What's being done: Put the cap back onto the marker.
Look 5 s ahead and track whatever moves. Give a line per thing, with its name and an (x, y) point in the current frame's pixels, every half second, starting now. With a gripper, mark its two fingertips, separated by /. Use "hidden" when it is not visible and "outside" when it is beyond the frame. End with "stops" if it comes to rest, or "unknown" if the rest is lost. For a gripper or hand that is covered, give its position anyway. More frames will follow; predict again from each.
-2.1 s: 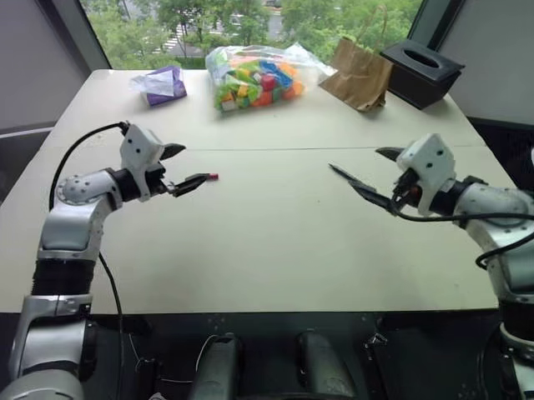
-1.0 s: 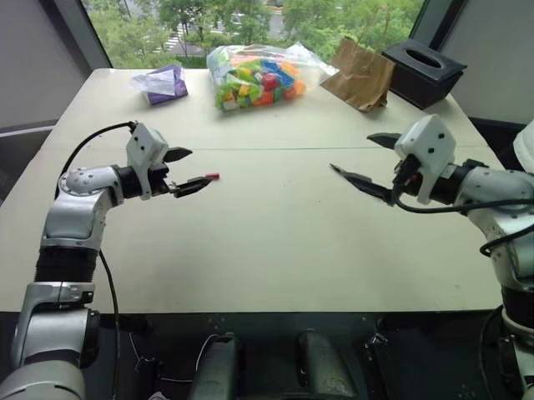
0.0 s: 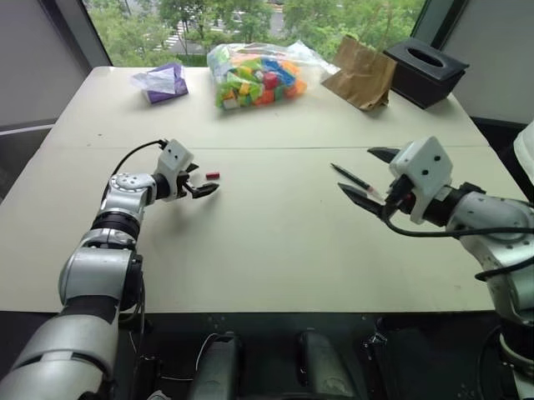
red marker cap: (213, 176) (214, 176) (214, 175) (216, 176) (218, 178) (230, 184) (231, 191) (228, 190) (228, 189) (229, 188) (241, 188)
black and white marker: (358, 182) (358, 182) (358, 182) (358, 182) (358, 182) (358, 182) (358, 182) (357, 182) (356, 182) (351, 183) (332, 188)
left gripper: (199, 166)/(219, 185) (202, 169)/(220, 186) (208, 171)/(222, 183) (212, 173)/(222, 182) (214, 177)/(217, 182) (226, 183)/(229, 188) (226, 190)/(230, 196) (223, 190)/(227, 196) (223, 189)/(227, 195) (224, 187)/(228, 193) (236, 187)/(239, 193)
right gripper: (367, 150)/(337, 183) (370, 148)/(339, 181) (372, 147)/(340, 180) (374, 147)/(342, 179) (375, 147)/(343, 178) (367, 153)/(340, 178) (363, 157)/(341, 177) (358, 168)/(341, 183) (355, 175)/(345, 183) (349, 179)/(345, 185) (331, 185)/(328, 191)

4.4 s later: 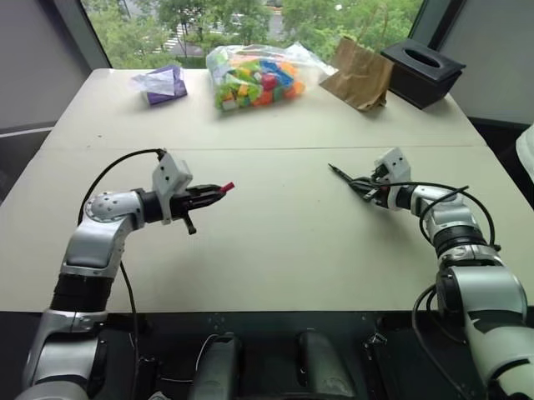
red marker cap: (227, 188) (238, 188) (250, 188) (257, 190) (262, 193) (262, 195) (264, 197) (267, 201) (270, 204) (271, 198) (271, 194)
black and white marker: (355, 182) (336, 187) (317, 192) (312, 197) (313, 200) (314, 199) (314, 201) (312, 205) (310, 208) (310, 204) (308, 201)
left gripper: (222, 188)/(226, 193) (234, 187)/(237, 193) (246, 186)/(248, 193) (253, 187)/(254, 194) (258, 189)/(259, 197) (258, 192)/(260, 198) (260, 194)/(262, 201) (264, 197)/(265, 204) (268, 201)/(268, 208) (269, 195)/(269, 201) (268, 190)/(268, 197)
right gripper: (352, 178)/(348, 183) (335, 184)/(331, 190) (317, 190)/(315, 196) (312, 195)/(310, 201) (312, 197)/(310, 203) (314, 196)/(312, 203) (314, 198)/(311, 205) (312, 202)/(310, 208) (310, 205)/(308, 212) (310, 201)/(308, 208) (309, 198)/(307, 205)

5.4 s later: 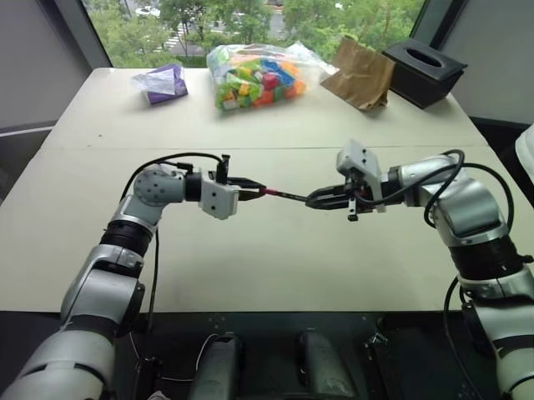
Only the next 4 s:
red marker cap: (269, 192) (267, 196) (268, 196) (268, 196) (280, 196) (341, 175) (419, 174) (420, 193) (423, 196)
black and white marker: (306, 199) (306, 201) (305, 201) (306, 202) (317, 203) (370, 192) (429, 205) (428, 223) (431, 226)
left gripper: (266, 188)/(265, 194) (265, 192)/(265, 198) (265, 192)/(265, 198) (266, 192)/(266, 199) (262, 174)/(261, 206) (259, 158)/(265, 200) (261, 152)/(275, 188) (261, 159)/(272, 194) (266, 164)/(274, 201)
right gripper: (307, 197)/(305, 204) (306, 198)/(304, 205) (304, 198)/(302, 205) (304, 198)/(302, 205) (314, 200)/(312, 207) (369, 189)/(364, 195) (431, 201)/(421, 205) (430, 218)/(417, 219) (445, 212)/(415, 217)

